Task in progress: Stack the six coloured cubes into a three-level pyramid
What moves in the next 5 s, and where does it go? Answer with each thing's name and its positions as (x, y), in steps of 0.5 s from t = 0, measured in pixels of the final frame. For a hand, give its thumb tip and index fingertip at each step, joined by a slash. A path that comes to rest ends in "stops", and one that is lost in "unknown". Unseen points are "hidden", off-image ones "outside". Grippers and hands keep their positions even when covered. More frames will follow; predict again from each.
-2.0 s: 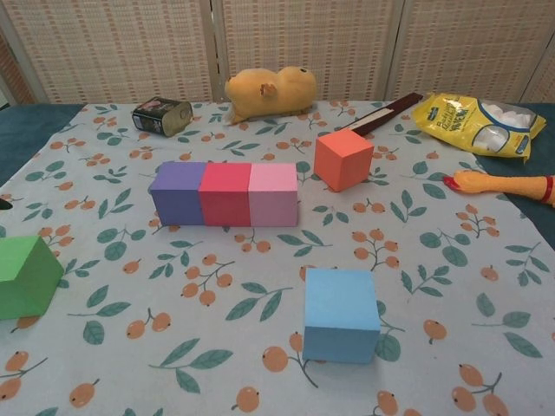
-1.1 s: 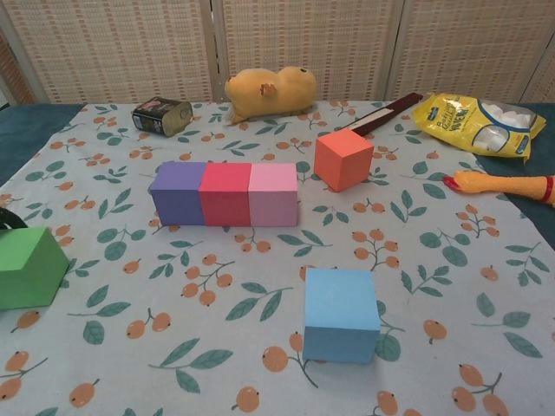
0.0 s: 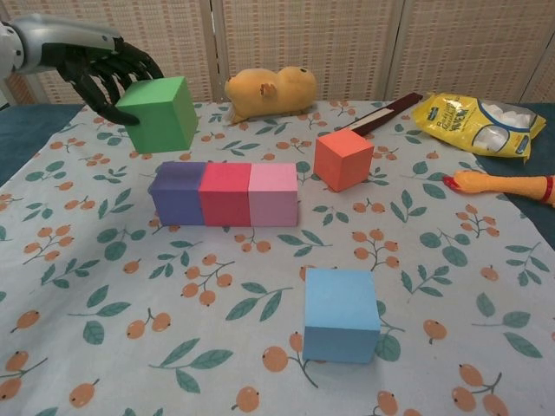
green cube: (158, 114) (181, 137) (198, 144) (200, 151) (198, 153) stops
left robot hand: (138, 121)/(163, 82) (163, 142)/(191, 105) (180, 149)/(206, 112) (184, 157)/(207, 119) (182, 159)/(205, 121) stops

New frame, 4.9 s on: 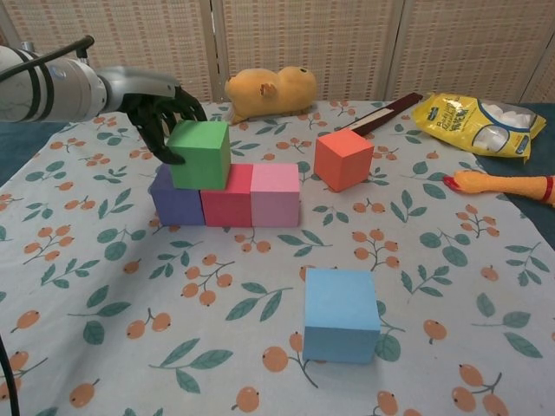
orange cube: (343, 159) (343, 159) (343, 159) (343, 159) (343, 159) (343, 159) (353, 159) (367, 170) (382, 194) (382, 194) (376, 182)
left robot hand: (184, 161)/(206, 123) (182, 166)/(212, 119) (150, 148)/(178, 94) (15, 138)/(39, 76) outside outside outside outside outside outside outside
right robot hand: outside outside outside (480, 133)/(432, 52) (374, 149)/(329, 90) (356, 172)/(316, 123) (359, 174)/(328, 128) (374, 185)/(342, 137) (401, 204)/(353, 147) (404, 206)/(351, 160) (398, 195)/(352, 152)

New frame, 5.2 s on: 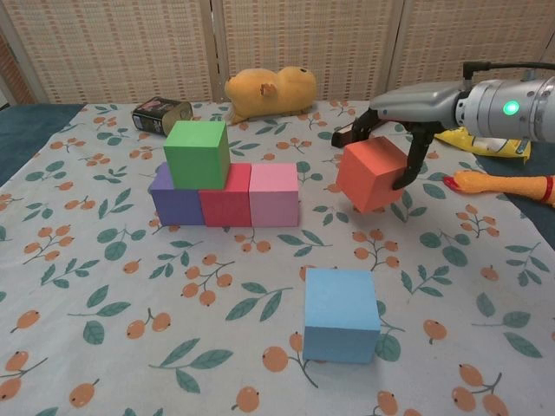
orange cube: (372, 174) (342, 138) (298, 138) (276, 151) (270, 151) (268, 155) (268, 156) (268, 156) (266, 156) (258, 151) (249, 154)
right robot hand: (394, 187)/(352, 143) (358, 153)/(330, 103) (309, 152)/(287, 101) (283, 165)/(265, 115) (277, 164)/(258, 110) (275, 165)/(252, 102) (278, 162)/(251, 105) (281, 169)/(258, 120) (275, 169)/(257, 122) (268, 164)/(252, 117) (259, 166)/(245, 119)

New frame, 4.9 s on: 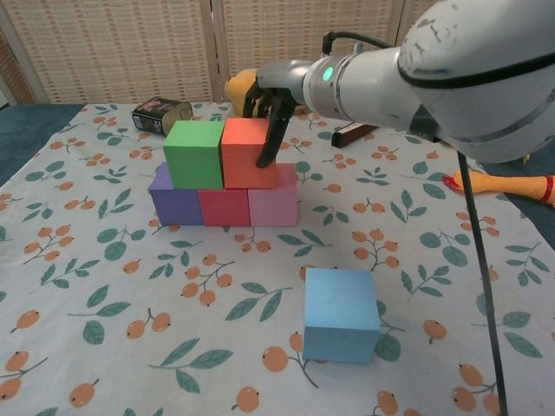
left robot hand: outside outside outside outside outside (0, 230)/(9, 168) (48, 234)/(83, 172) (93, 231)/(121, 173) (111, 235)/(139, 177) (117, 238)/(145, 180) (123, 240)/(150, 182)
right robot hand: (259, 166)/(245, 119) (257, 168)/(244, 120) (254, 169)/(242, 121) (252, 171)/(238, 116) (257, 171)/(240, 101) (303, 135)/(284, 63) (342, 151)/(317, 130) (330, 172)/(307, 153) (314, 177)/(292, 157) (308, 181)/(286, 160) (304, 183)/(282, 162)

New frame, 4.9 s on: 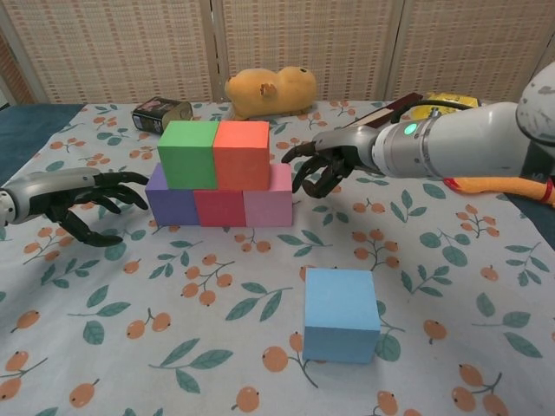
light blue cube: (341, 315) (341, 315) (341, 315) (341, 315) (341, 315) (341, 315) (341, 315) (341, 315) (341, 315) (340, 315) (340, 279)
left robot hand: (122, 240)/(150, 182) (127, 241)/(151, 180) (112, 239)/(140, 181) (95, 242)/(127, 197) (114, 244)/(143, 198) (112, 246)/(143, 201) (55, 213)/(87, 165) (0, 195)/(23, 140) (0, 203)/(16, 146) outside outside
right robot hand: (304, 183)/(283, 162) (302, 182)/(281, 161) (304, 181)/(284, 160) (304, 179)/(284, 159) (302, 180)/(280, 160) (305, 179)/(284, 158) (344, 130)/(316, 110) (419, 234)/(356, 145) (390, 313)/(328, 204) (368, 345)/(311, 241) (359, 302)/(309, 217)

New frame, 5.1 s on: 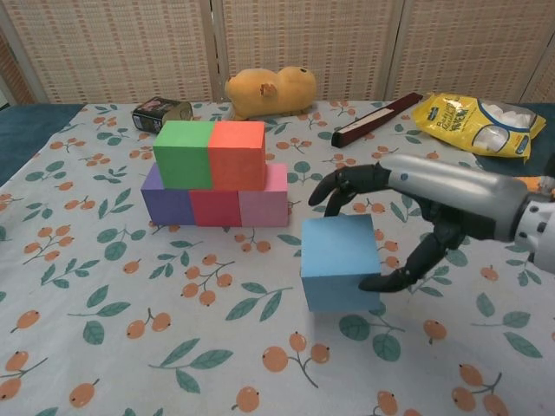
light blue cube: (341, 263) (258, 120) (209, 98) (193, 87) (192, 96) (199, 107) (199, 107) (199, 105) (202, 104) stops
right robot hand: (360, 286)/(310, 204) (276, 123)/(232, 56) (212, 93)/(193, 43) (189, 80)/(180, 34) (187, 90)/(180, 38) (197, 100)/(191, 36) (194, 106)/(188, 42) (192, 101)/(184, 69) (196, 100)/(187, 68) (198, 101)/(188, 69) (198, 106)/(188, 72)

